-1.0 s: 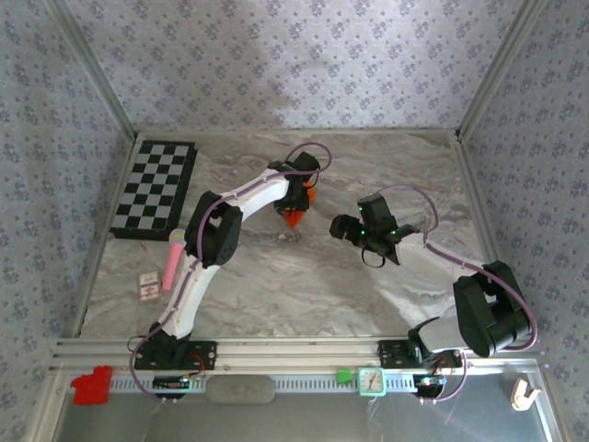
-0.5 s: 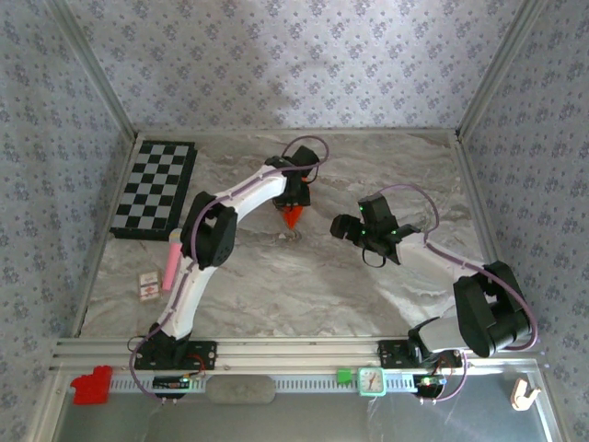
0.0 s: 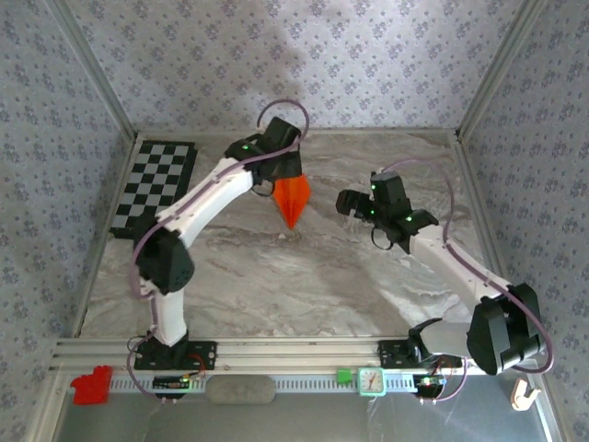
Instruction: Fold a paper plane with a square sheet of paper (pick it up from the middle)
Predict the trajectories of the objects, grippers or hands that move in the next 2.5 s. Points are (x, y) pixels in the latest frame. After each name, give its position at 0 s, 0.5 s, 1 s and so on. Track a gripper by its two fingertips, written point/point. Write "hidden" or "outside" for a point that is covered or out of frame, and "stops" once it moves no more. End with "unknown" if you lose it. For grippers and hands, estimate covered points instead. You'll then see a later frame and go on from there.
robot's left gripper: (266, 168)/(292, 165) (191, 172)/(226, 168) (145, 219)/(179, 210) (162, 218)/(193, 214) (168, 215)/(199, 213) (169, 210)/(200, 208)
robot's right gripper: (344, 200)/(373, 208) (383, 167)/(421, 171) (406, 218)/(440, 226) (402, 214)/(435, 219) (395, 207)/(427, 209) (396, 208)/(428, 211)

